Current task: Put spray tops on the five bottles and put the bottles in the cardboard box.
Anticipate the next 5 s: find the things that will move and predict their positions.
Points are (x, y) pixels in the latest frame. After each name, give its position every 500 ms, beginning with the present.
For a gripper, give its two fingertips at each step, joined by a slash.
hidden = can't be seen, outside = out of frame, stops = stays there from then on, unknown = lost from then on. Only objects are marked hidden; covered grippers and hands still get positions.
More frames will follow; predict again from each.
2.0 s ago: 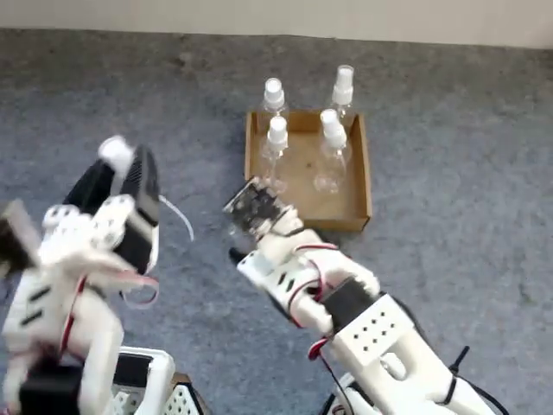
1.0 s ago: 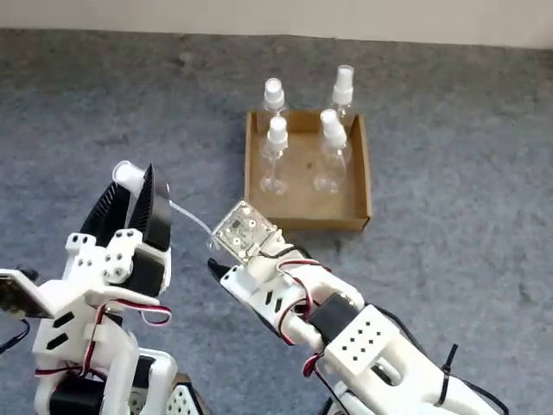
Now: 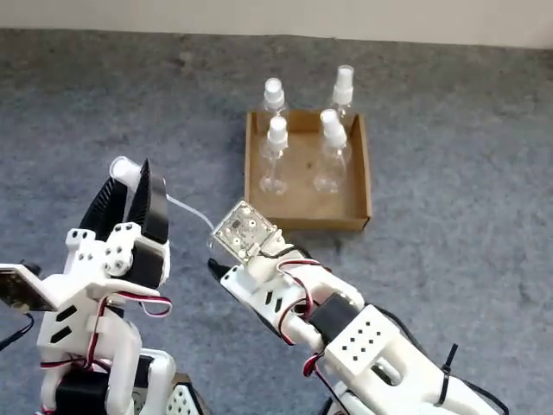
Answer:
white spray top with dip tube: (143, 183) (150, 188) (173, 195) (210, 206) (225, 208) (231, 203) (236, 198) (238, 200) (242, 205) (250, 200) (262, 150)
clear plastic bottle: (245, 263) (245, 263) (246, 260) (255, 252) (264, 243) (266, 241) (268, 238) (268, 239) (268, 242) (274, 236) (284, 192)
left gripper: (115, 176)/(148, 159) (123, 179)/(156, 164) (149, 183)/(181, 173) (188, 190)/(221, 186) (201, 194)/(236, 192) (206, 193)/(237, 195) (205, 191)/(233, 197) (193, 180)/(220, 187) (191, 167)/(217, 171) (189, 159)/(215, 162) (199, 168)/(227, 174)
right gripper: (209, 259)/(235, 233) (209, 259)/(235, 233) (209, 257)/(235, 226) (218, 248)/(242, 213) (230, 240)/(255, 206) (233, 234)/(258, 204) (234, 227)/(261, 201) (232, 222)/(262, 201) (234, 226)/(264, 206) (241, 222)/(273, 203) (252, 178)/(289, 161)

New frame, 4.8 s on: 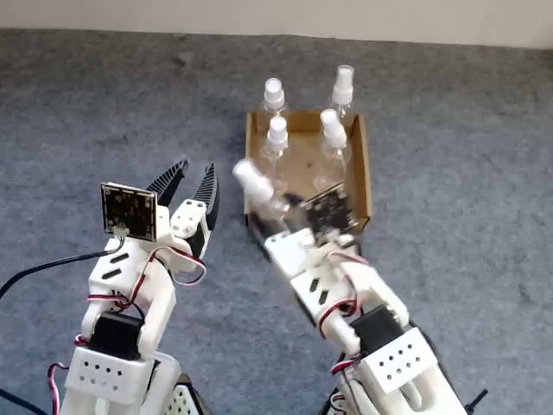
white spray top with dip tube: (258, 187) (269, 94) (227, 123) (232, 142) (272, 134) (317, 118) (316, 144) (315, 148) (315, 154) (315, 163) (315, 167)
clear plastic bottle: (281, 223) (288, 144) (246, 175) (248, 189) (281, 184) (316, 163) (315, 179) (314, 182) (313, 186) (313, 192) (313, 195)
left gripper: (187, 158)/(213, 163) (219, 182)/(248, 190) (227, 189)/(271, 227) (226, 188)/(273, 223) (226, 186)/(277, 211) (227, 188)/(253, 200) (227, 188)/(248, 197) stops
right gripper: (249, 214)/(284, 195) (257, 125)/(296, 112) (219, 154)/(261, 141) (219, 165)/(260, 152) (257, 158)/(299, 147) (296, 135)/(337, 132) (297, 149)/(335, 146) (297, 152)/(334, 150) (297, 158)/(334, 156) (297, 166)/(333, 164) (297, 169)/(333, 168)

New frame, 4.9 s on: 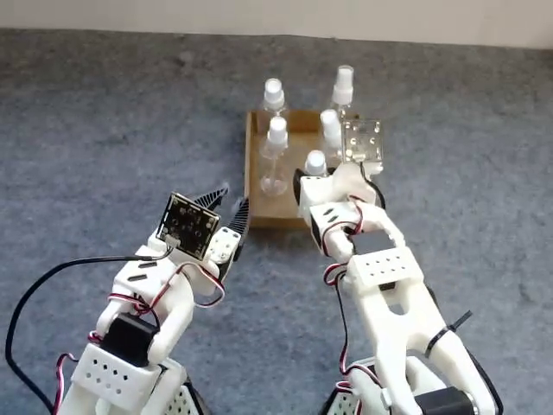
white spray top with dip tube: (315, 167) (315, 167) (322, 170) (327, 172) hidden (328, 171) stops
left gripper: (227, 188)/(248, 197) (227, 188)/(248, 197) (227, 188)/(248, 197) (227, 188)/(248, 197) (227, 188)/(248, 197) (227, 188)/(248, 197) (200, 202)/(219, 215) (155, 226)/(170, 244) (130, 262)/(142, 275) (126, 279)/(137, 287) (126, 279)/(137, 287)
right gripper: (297, 169)/(333, 168) (297, 169)/(333, 168) (300, 173)/(342, 173) (302, 174)/(349, 174) (302, 156)/(350, 157) (311, 178)/(347, 176) (327, 214)/(351, 211) (345, 252)/(359, 251) (352, 268)/(363, 266) stops

